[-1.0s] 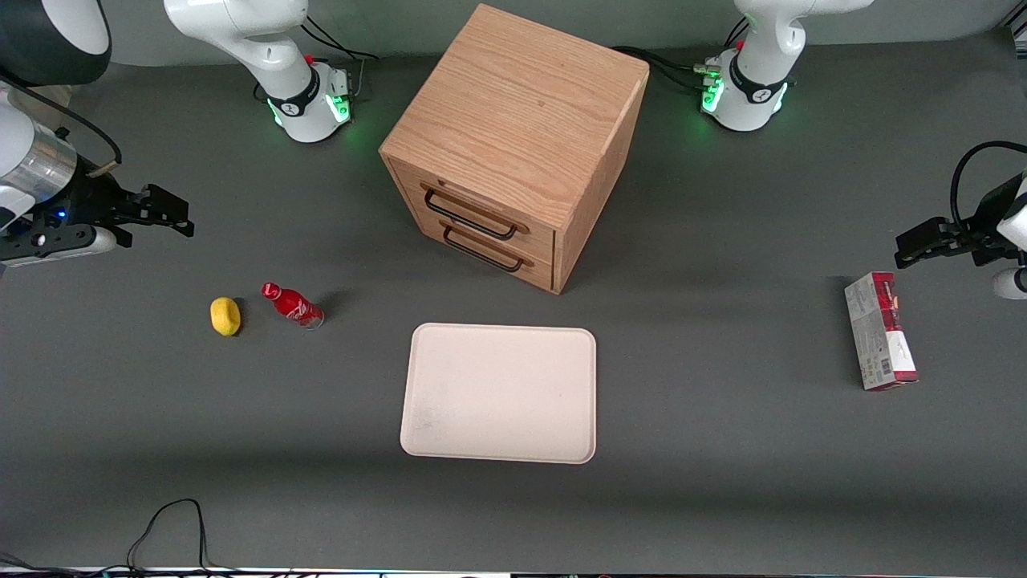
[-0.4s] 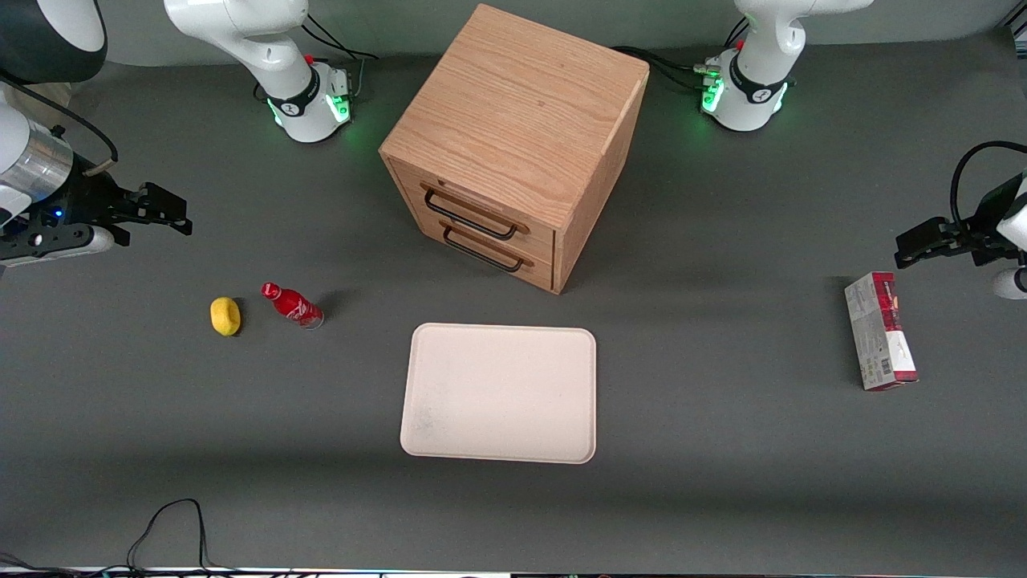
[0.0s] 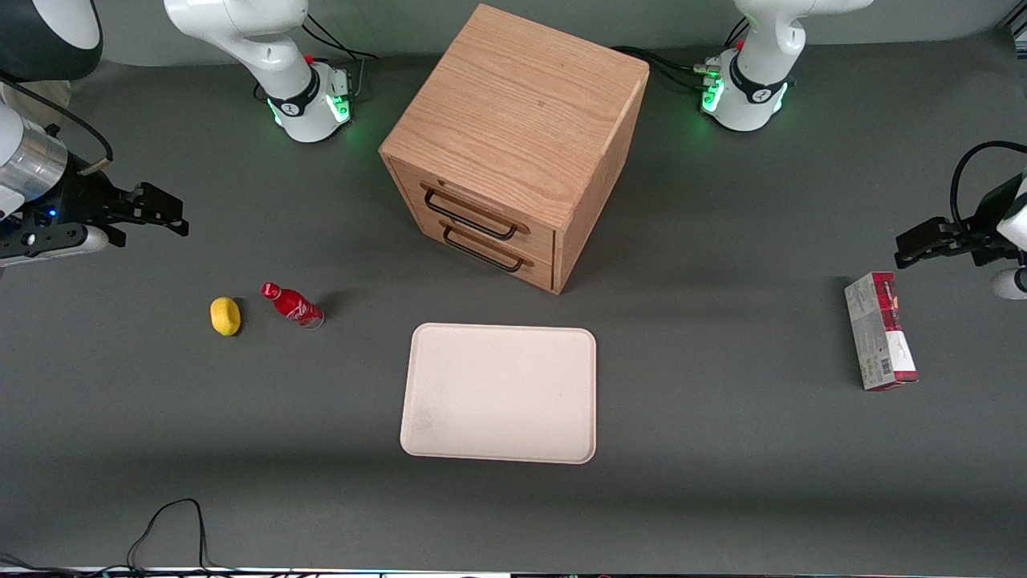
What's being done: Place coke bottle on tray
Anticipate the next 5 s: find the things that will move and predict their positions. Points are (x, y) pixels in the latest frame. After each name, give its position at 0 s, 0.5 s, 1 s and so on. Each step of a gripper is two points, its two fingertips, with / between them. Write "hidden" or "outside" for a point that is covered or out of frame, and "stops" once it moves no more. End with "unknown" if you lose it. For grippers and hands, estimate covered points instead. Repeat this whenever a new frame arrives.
gripper: (128, 241)/(185, 231) (124, 239)/(182, 228) (129, 242)/(186, 232) (157, 241)/(212, 231) (191, 221)/(242, 211) (210, 248)/(259, 239) (240, 279)/(285, 271) (249, 293)/(292, 285) (254, 293)/(290, 287) (273, 292)/(287, 290) (267, 295)/(282, 292)

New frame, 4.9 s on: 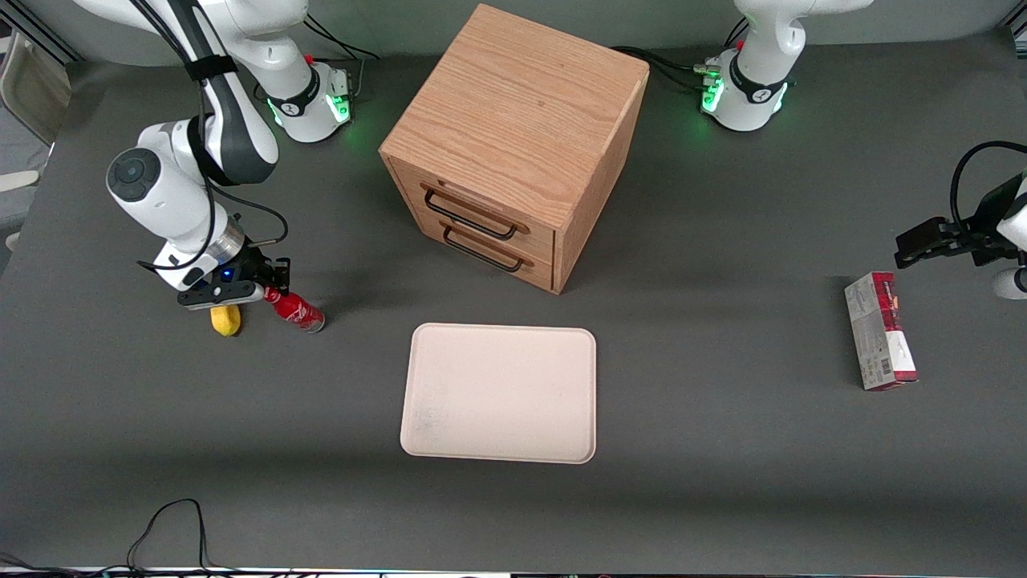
red coke bottle: (295, 310) (247, 309) (243, 324) (316, 367) (389, 411) (410, 424) stops
gripper: (270, 295)/(285, 292) (209, 286)/(227, 284) (185, 307)/(205, 305) (293, 375)/(311, 376) (377, 403)/(393, 406) (391, 412)/(408, 414) (397, 410)/(415, 412) (379, 407)/(428, 412) (292, 395)/(346, 397) (186, 311)/(244, 307) (169, 262)/(226, 255)

